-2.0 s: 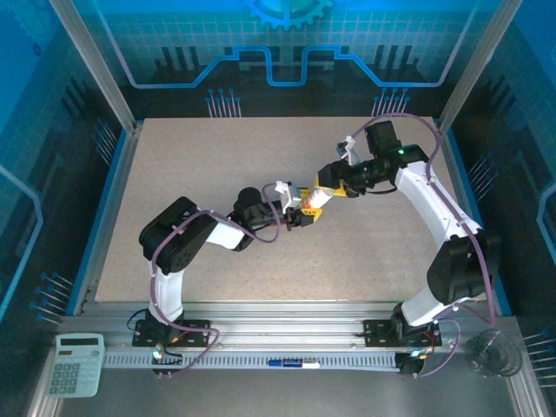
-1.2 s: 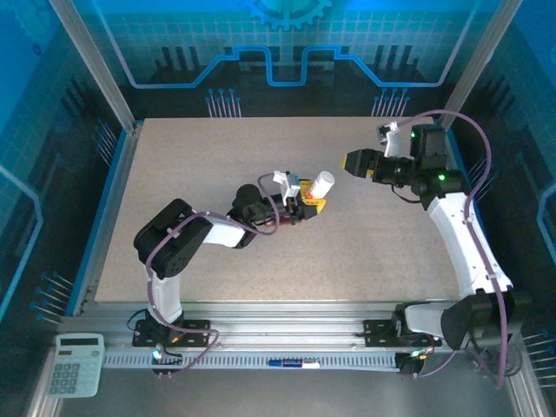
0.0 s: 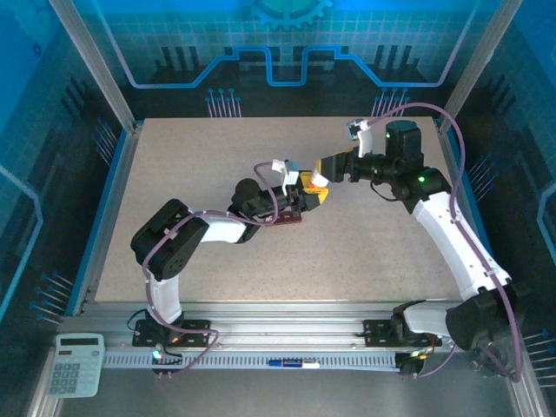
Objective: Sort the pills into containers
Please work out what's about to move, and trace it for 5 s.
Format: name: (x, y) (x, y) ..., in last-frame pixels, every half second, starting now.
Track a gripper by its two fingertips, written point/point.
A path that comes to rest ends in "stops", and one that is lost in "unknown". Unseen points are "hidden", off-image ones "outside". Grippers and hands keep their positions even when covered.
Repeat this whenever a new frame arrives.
robot's right gripper: (317, 163)/(332, 158) (319, 166)/(328, 163) (320, 169)/(327, 164) (318, 168)/(326, 166) (314, 169)/(325, 168) (311, 174)/(333, 171) (324, 165)/(346, 158) (316, 170)/(332, 162) (319, 169)/(326, 165) (318, 173)/(327, 172) (314, 169)/(332, 169)

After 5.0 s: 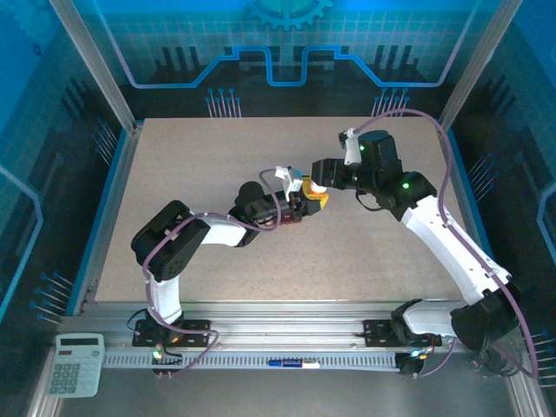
robot's right gripper: (314, 169)/(332, 169) (324, 160)/(345, 155) (317, 172)/(333, 164) (317, 174)/(326, 169) (317, 176)/(326, 174) (314, 175)/(328, 175) (317, 164)/(339, 159) (313, 177)/(330, 167) (315, 176)/(324, 171) (315, 176)/(326, 175) (309, 176)/(331, 174)

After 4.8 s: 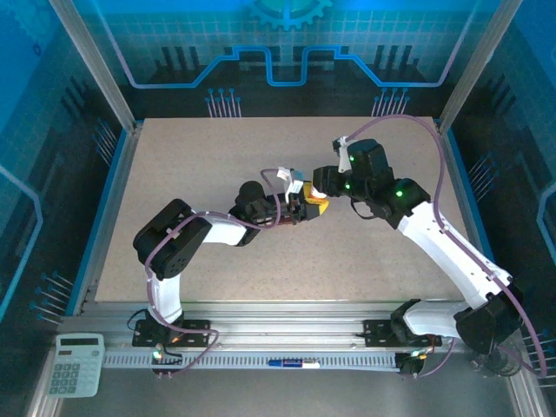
robot's right gripper: (316, 176)/(328, 175) (313, 166)/(335, 160) (312, 175)/(330, 165) (313, 175)/(325, 169) (318, 176)/(327, 174) (316, 175)/(329, 174) (318, 164)/(340, 158) (316, 174)/(329, 168) (317, 174)/(326, 171) (318, 173)/(329, 173) (323, 158)/(345, 157)

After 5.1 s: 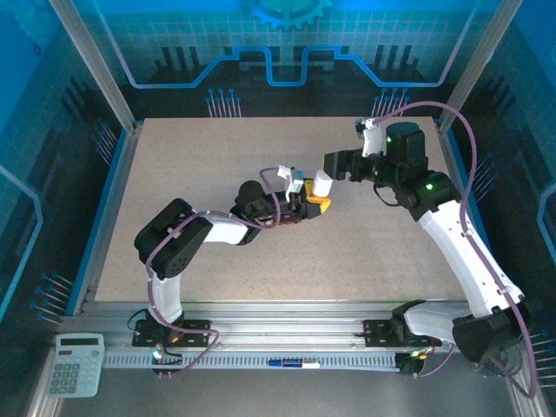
robot's right gripper: (324, 159)/(345, 155) (314, 175)/(331, 166) (315, 175)/(325, 170) (318, 175)/(328, 174) (317, 172)/(339, 171) (321, 172)/(339, 164) (317, 179)/(329, 171) (316, 178)/(327, 175) (313, 180)/(329, 179) (313, 169)/(333, 162) (313, 172)/(329, 163)

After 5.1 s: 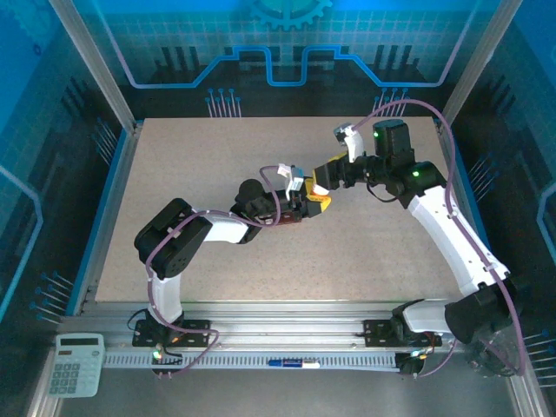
white pill bottle with orange label: (321, 184) (321, 186) (321, 188) (321, 187) (321, 185) (321, 184) (321, 184) (323, 189) (329, 186) (341, 204) (350, 220)
robot's left gripper: (326, 188)/(328, 199) (326, 188)/(328, 199) (326, 191)/(329, 201) (327, 193)/(329, 204) (326, 190)/(329, 201) (326, 190)/(329, 200) (327, 190)/(329, 200) (328, 194)/(330, 205) (325, 184)/(330, 207) (309, 192)/(319, 216) (294, 188)/(311, 209)
robot's right gripper: (313, 172)/(329, 164) (316, 174)/(327, 167) (317, 175)/(326, 172) (316, 175)/(329, 173) (321, 167)/(341, 161) (312, 179)/(328, 170) (316, 177)/(324, 172) (318, 180)/(329, 178) (326, 175)/(336, 173) (345, 184)/(355, 184) (348, 208)/(358, 208)

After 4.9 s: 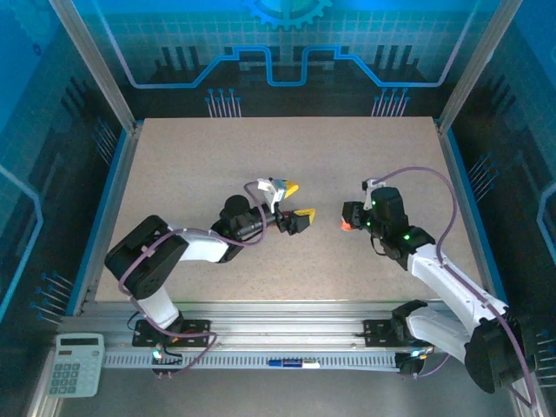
white pill bottle with orange label: (350, 218) (352, 228) (351, 232) (350, 242) (351, 251) (347, 254) (345, 258) (350, 269) (354, 276) stops
robot's left gripper: (297, 188)/(312, 210) (285, 187)/(306, 205) (279, 189)/(301, 207) (275, 186)/(298, 202) (268, 183)/(294, 194) (265, 181)/(291, 192) (262, 183)/(288, 193) (261, 185)/(287, 194) (261, 186)/(287, 196) (259, 189)/(286, 197) (257, 194)/(283, 200)
robot's right gripper: (347, 205)/(357, 205) (349, 215)/(359, 215) (348, 219)/(358, 219) (347, 227)/(357, 227) (348, 238)/(358, 238) (342, 241)/(352, 241) (340, 247)/(354, 247) (339, 248)/(355, 247) (331, 237)/(351, 236) (328, 233)/(351, 233) (351, 262)/(374, 266)

